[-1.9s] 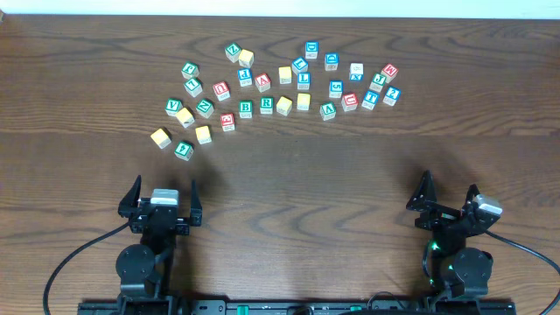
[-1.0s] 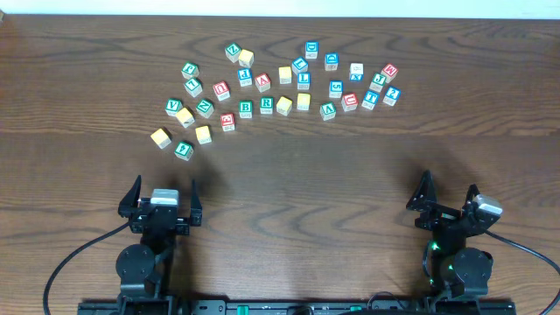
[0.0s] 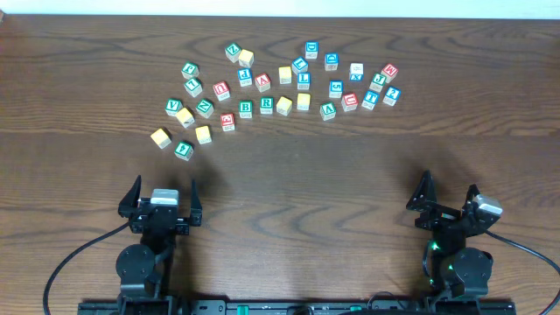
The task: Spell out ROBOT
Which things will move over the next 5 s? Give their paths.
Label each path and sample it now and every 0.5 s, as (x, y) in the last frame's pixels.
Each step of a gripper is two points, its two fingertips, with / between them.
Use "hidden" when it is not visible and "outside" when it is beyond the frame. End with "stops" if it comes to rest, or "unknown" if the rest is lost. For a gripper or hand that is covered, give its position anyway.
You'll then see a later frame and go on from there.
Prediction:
robot's left gripper: (142, 177)/(191, 181) (142, 177)/(191, 181) (142, 177)/(191, 181) (142, 177)/(191, 180) (143, 177)/(192, 180) (148, 178)/(195, 182) (144, 167)/(193, 171) (135, 160)/(188, 166) (126, 148)/(183, 155) (143, 115)/(195, 125) (171, 78)/(217, 86)

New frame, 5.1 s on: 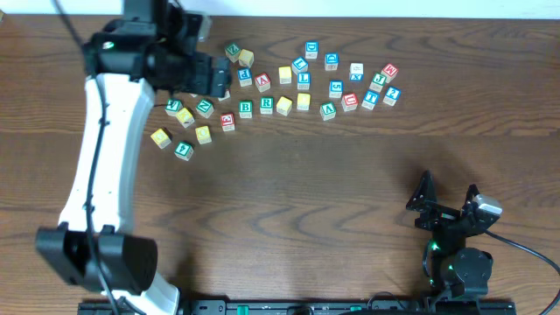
green letter R block: (267, 106) (267, 106) (267, 106) (267, 106) (267, 106) (267, 106) (267, 106) (267, 106) hidden (263, 106) (264, 119)
robot's left gripper: (186, 71)/(229, 79) (223, 73)/(256, 77) (240, 88)/(267, 91) (249, 91)/(271, 94) (255, 89)/(275, 93) (251, 92)/(271, 95) (254, 94)/(273, 96) (255, 100)/(274, 102) (258, 101)/(271, 103) (258, 104)/(268, 105) (248, 107)/(259, 107)

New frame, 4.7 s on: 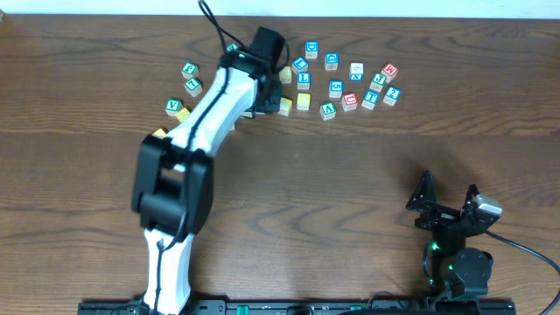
green letter R block: (263, 106) (265, 130) hidden hidden (272, 146) stops
robot's left gripper: (253, 100)/(263, 101) (257, 124)/(268, 125) (268, 141)/(278, 141) (268, 138)/(278, 138) (265, 137)/(279, 137) (263, 141)/(277, 140) (263, 142)/(277, 140) (263, 143)/(276, 140) (266, 143)/(277, 140) (264, 139)/(276, 136) (265, 137)/(276, 136)

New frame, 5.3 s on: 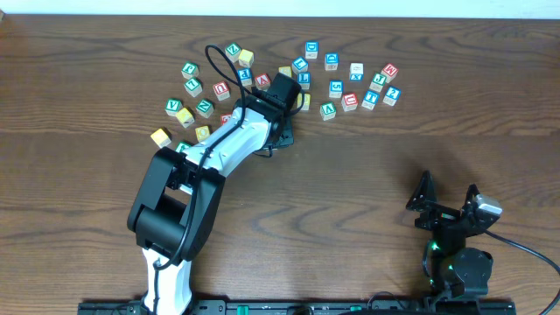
robot's left gripper: (265, 138)/(277, 136) (262, 127)/(282, 127) (214, 102)/(239, 98) (203, 108)/(228, 105) (204, 109)/(229, 106) (194, 119)/(218, 116) (190, 126)/(214, 122) (194, 130)/(215, 127) (196, 130)/(213, 127) stops

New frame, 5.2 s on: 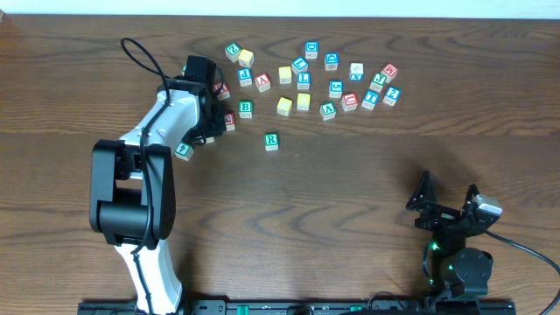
yellow letter O block: (207, 134) (206, 132) hidden hidden hidden hidden hidden hidden (289, 143) stops
robot's left gripper: (199, 132)/(210, 130) (199, 128)/(210, 126) (257, 114)/(269, 115) (286, 126)/(297, 128) (286, 135)/(297, 136) (284, 135)/(295, 136) (281, 134)/(295, 135) (282, 132)/(296, 133) (270, 104)/(286, 106) (209, 100)/(228, 98) (182, 102)/(200, 98)

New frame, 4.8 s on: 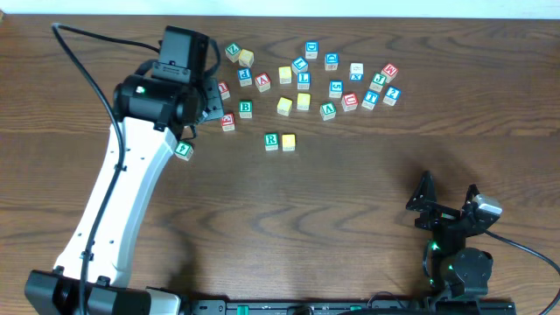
robot's left gripper: (188, 102)/(207, 99) (181, 102)/(200, 98) (180, 98)/(198, 94) (161, 97)/(180, 93) (155, 98)/(174, 93) (154, 99)/(175, 93) (150, 99)/(171, 93) (117, 105)/(138, 97) (115, 106)/(136, 97) (109, 104)/(130, 96) (91, 108)/(112, 98)
robot's right gripper: (428, 172)/(470, 185) (427, 172)/(469, 184) (410, 171)/(454, 174) (395, 127)/(440, 123) (347, 73)/(387, 66) (268, 84)/(303, 72) (276, 98)/(306, 89) (256, 102)/(282, 93) (263, 99)/(288, 94) (242, 94)/(266, 90) (229, 110)/(251, 106)

